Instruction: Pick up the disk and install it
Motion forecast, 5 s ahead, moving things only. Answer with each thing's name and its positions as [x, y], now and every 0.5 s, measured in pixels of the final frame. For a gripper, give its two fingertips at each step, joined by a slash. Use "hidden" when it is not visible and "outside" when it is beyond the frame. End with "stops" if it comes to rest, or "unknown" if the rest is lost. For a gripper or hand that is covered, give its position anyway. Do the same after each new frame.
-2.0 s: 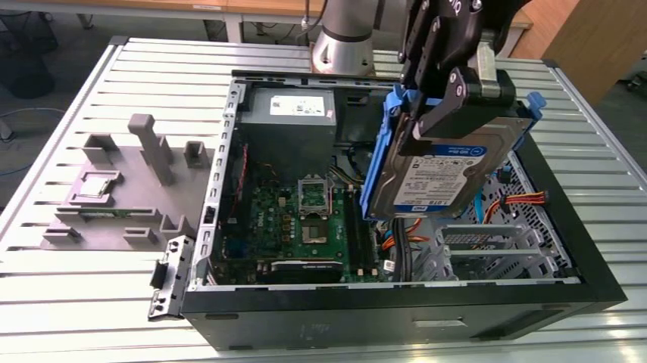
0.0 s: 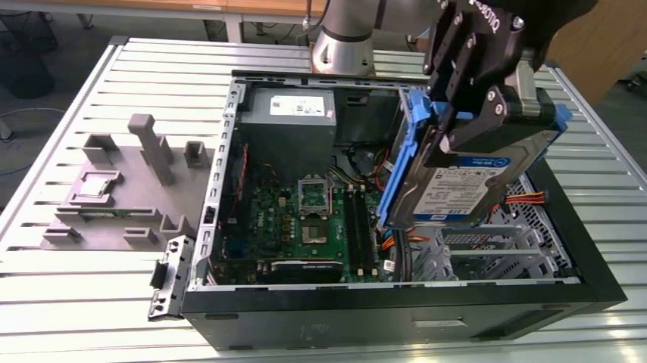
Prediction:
hard drive in blue caddy: [468, 164] [475, 167] [482, 170] [489, 173] [496, 175] [504, 177] [517, 179] [527, 181] [534, 182] [539, 184] [541, 187]
gripper: [427, 137]/[435, 162] [441, 139]/[450, 164] [449, 142]/[458, 166] [451, 143]/[460, 168] [452, 146]/[461, 171] [463, 147]/[472, 172] [477, 147]/[487, 172] [487, 149]/[498, 173] [497, 150]/[508, 174] [503, 152]/[514, 176] [503, 155]/[514, 179]

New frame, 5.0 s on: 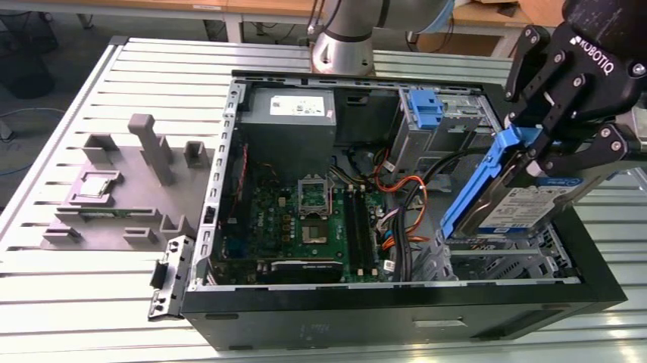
hard drive in blue caddy: [541, 187] [541, 188] [540, 189] [539, 192] [538, 193] [536, 195] [535, 197] [533, 199] [531, 201] [528, 204] [526, 207]
gripper: [503, 155]/[514, 179] [503, 157]/[515, 181] [504, 159]/[515, 183] [503, 161]/[514, 185] [502, 163]/[514, 187] [501, 166]/[513, 190] [501, 166]/[512, 190] [501, 166]/[512, 190] [498, 170]/[509, 194] [495, 174]/[506, 198] [493, 178]/[503, 201]

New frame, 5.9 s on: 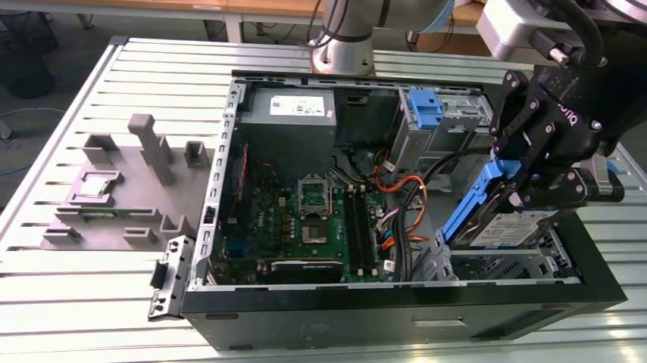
hard drive in blue caddy: [522, 212] [521, 212] [515, 218] [489, 244] [473, 259] stops
gripper: [490, 182]/[500, 205] [490, 182]/[500, 205] [490, 181]/[500, 205] [489, 178]/[501, 208] [487, 182]/[499, 211] [485, 192]/[492, 212] [485, 206]/[486, 208] [482, 211]/[482, 211] [482, 216]/[482, 216] [481, 220]/[481, 220] [480, 221]/[480, 221]

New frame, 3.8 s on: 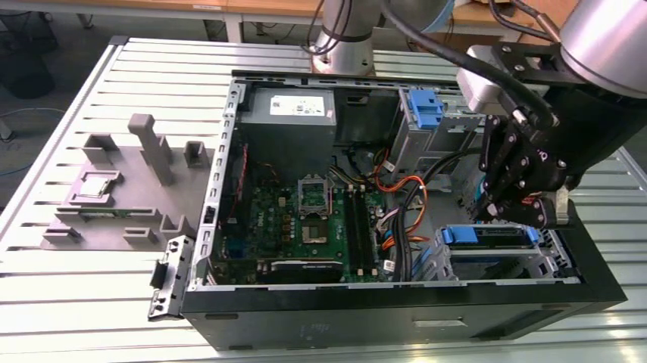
gripper: [482, 214]/[482, 214] [481, 219]/[481, 219] [480, 221]/[480, 221] [480, 221]/[480, 221] [480, 221]/[480, 221] [483, 221]/[483, 221] [493, 221]/[493, 221] [495, 221]/[495, 221] [497, 219]/[497, 219] stops

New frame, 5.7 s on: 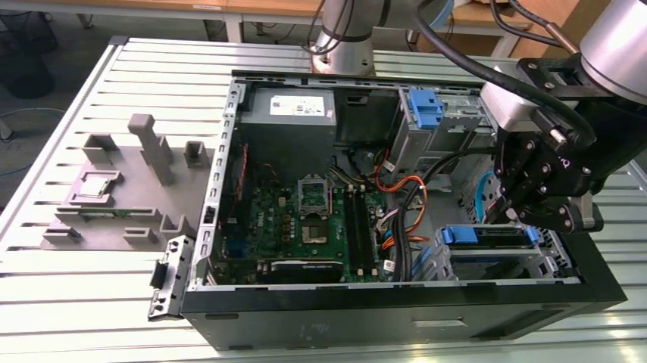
gripper: [499, 217]/[499, 217] [499, 217]/[499, 217] [499, 217]/[499, 217] [499, 217]/[499, 217] [499, 217]/[499, 217] [504, 217]/[504, 217] [515, 216]/[515, 216] stops

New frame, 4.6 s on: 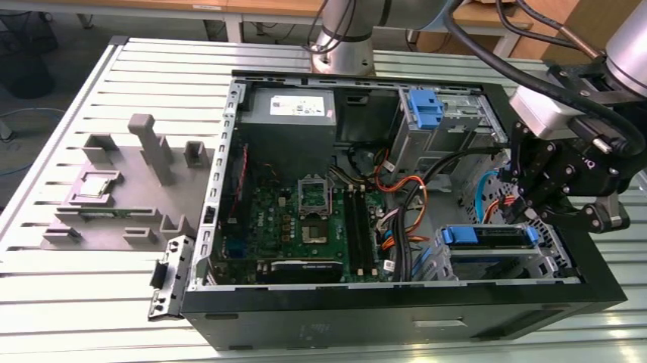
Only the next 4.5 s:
gripper: [516, 216]/[517, 216] [516, 216]/[517, 216] [519, 216]/[520, 216] [524, 215]/[524, 215] [526, 211]/[527, 212] [530, 209]/[530, 209] [532, 209]/[532, 209] [534, 209]/[535, 209] [540, 208]/[540, 208] [540, 205]/[540, 206]

